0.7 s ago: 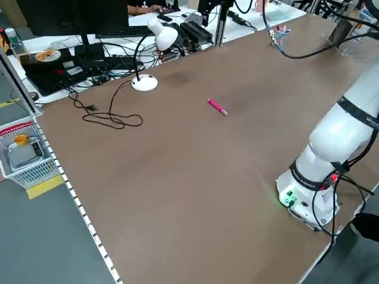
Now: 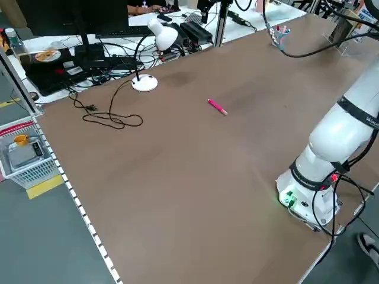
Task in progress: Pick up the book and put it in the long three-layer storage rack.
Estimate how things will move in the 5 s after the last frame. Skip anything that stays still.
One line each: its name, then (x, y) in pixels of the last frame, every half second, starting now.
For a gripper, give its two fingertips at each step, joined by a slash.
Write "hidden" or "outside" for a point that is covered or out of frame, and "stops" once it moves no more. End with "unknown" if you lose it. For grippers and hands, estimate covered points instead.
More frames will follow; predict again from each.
black robot gripper: (204, 24)/(223, 18) (202, 20)/(221, 15) (200, 16)/(218, 11) (198, 14)/(217, 8) (199, 14)/(217, 8) (200, 14)/(218, 8) stops

